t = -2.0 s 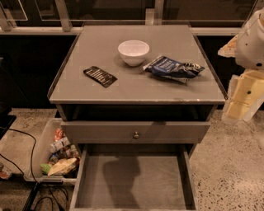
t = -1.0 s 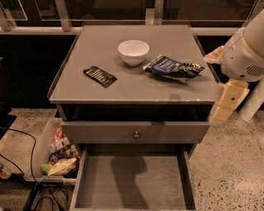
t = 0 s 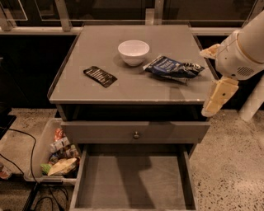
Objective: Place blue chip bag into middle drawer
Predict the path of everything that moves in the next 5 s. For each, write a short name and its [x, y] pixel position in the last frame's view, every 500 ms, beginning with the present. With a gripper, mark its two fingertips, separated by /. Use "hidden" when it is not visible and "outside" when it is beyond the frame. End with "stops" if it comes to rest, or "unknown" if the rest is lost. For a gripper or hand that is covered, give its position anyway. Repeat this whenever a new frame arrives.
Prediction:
blue chip bag: [173, 69] [173, 69] [173, 69] [173, 69] [173, 69] [173, 69] [173, 69] [171, 68] [167, 68] [168, 66] [168, 65]
robot gripper with yellow fingers: [200, 54]/[206, 114] [202, 47]/[203, 103] [200, 44]/[197, 95] [196, 43]/[190, 90] [189, 44]/[183, 88] [187, 49]/[180, 89] [187, 51]/[179, 90] [183, 57]/[176, 85] [180, 63]/[174, 77] [179, 62]/[174, 76] [179, 62]/[174, 74]

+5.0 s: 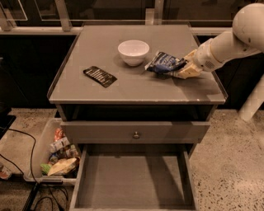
blue chip bag: [168, 65] [174, 74] [181, 89] [194, 122] [197, 133] [183, 149] [171, 171] [170, 180] [169, 173] [166, 165] [160, 164]
robot gripper with yellow fingers: [179, 62]/[174, 74] [189, 69]/[182, 84] [197, 82]/[191, 101] [210, 115]/[210, 138] [213, 125]/[215, 150] [197, 142]/[199, 164] [184, 164]/[185, 183] [182, 174]/[184, 192] [181, 169]/[183, 186] [178, 164]/[178, 179] [171, 162]/[171, 176]

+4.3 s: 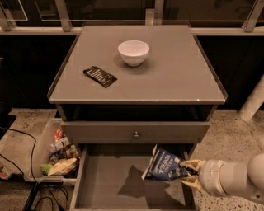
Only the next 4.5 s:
blue chip bag: [167, 166] [162, 165] [156, 164] [150, 164] [143, 169] [142, 171] [142, 172] [142, 173] [144, 171] [145, 169]
robot gripper with yellow fingers: [180, 164]/[181, 180] [174, 163]/[173, 177] [167, 162]/[165, 175] [160, 162]/[157, 174] [154, 164]/[150, 176] [153, 167]/[149, 179] [153, 168]/[149, 180] [152, 169]/[148, 182] [155, 165]/[151, 189] [158, 161]/[154, 196]

